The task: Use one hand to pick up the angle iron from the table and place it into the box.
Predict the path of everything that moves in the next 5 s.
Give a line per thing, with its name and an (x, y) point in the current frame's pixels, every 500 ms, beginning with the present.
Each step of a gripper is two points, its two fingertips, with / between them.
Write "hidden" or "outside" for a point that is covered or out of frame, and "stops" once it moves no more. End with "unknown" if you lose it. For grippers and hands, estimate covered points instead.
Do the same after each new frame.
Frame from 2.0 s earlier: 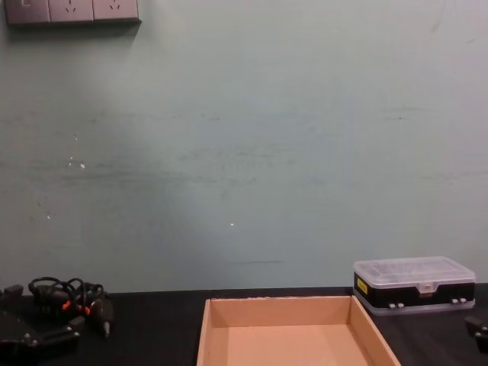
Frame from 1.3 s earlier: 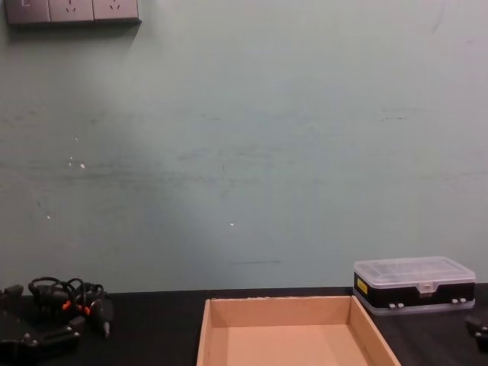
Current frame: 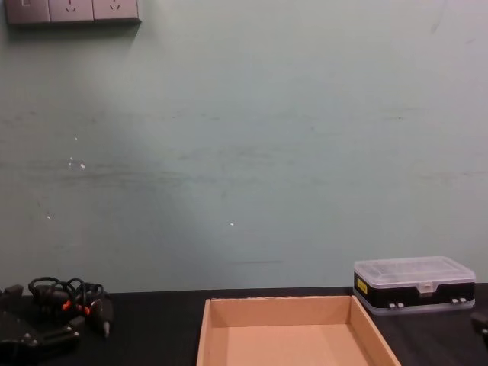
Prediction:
robot's right gripper: (478, 323)/outside outside outside outside outside outside outside outside outside outside (420, 339)/(423, 312)

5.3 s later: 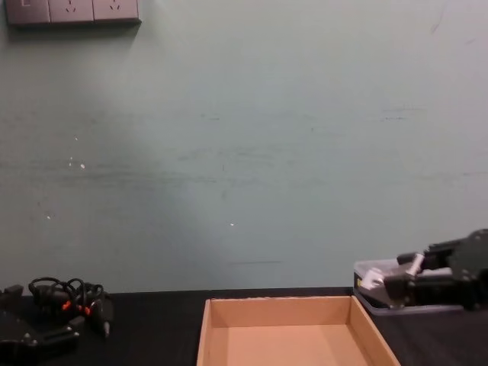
silver angle bracket: (390, 283) (354, 303) (339, 343) (339, 355) (337, 358) (335, 362) stops
robot's right gripper: (391, 287)/(402, 267) (348, 302)/(362, 287) (336, 351)/(349, 333) (335, 350)/(354, 324) (343, 324)/(374, 288) (357, 327)/(372, 281) outside/(346, 343) outside outside outside outside

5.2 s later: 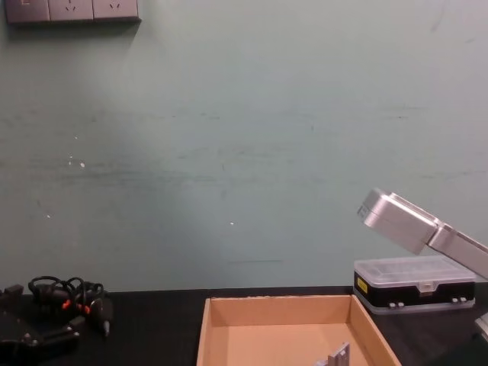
silver angle bracket: hidden hidden hidden (313, 309) (335, 266) (335, 295) (335, 318) (337, 330) (335, 335) stops
robot's right gripper: outside outside outside (319, 292)/(321, 288) (345, 254)/(349, 251) (343, 282)/(347, 280) (340, 307)/(343, 304) (333, 311)/(349, 297) (336, 297)/(369, 268) (331, 277)/(367, 240) (298, 346)/(332, 295)

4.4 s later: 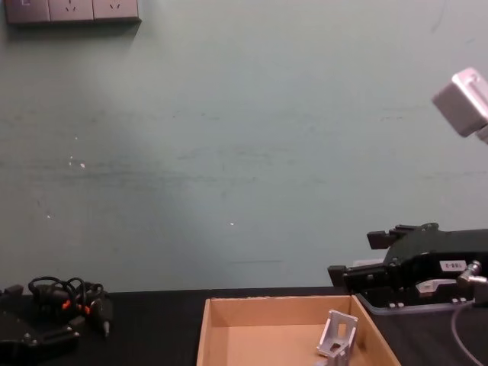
silver angle bracket: hidden hidden hidden hidden hidden hidden hidden hidden (242, 349) (264, 295) (268, 325)
robot's right gripper: (334, 277)/(371, 242) (308, 324)/(342, 277) outside/(296, 349) outside outside outside outside outside (236, 336)/(254, 310) (263, 278)/(282, 260) (263, 320)/(280, 302)

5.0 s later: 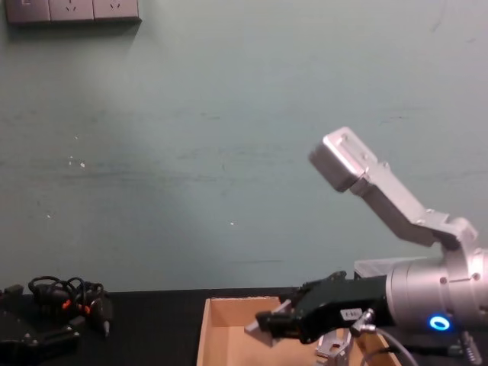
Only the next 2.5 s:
silver angle bracket: (268, 325) (263, 346) (268, 360) stops
robot's right gripper: (263, 320)/(280, 302) (257, 342)/(274, 323) (253, 348)/(280, 318) (266, 308)/(308, 271) (326, 276)/(372, 237) (397, 283)/(449, 245)

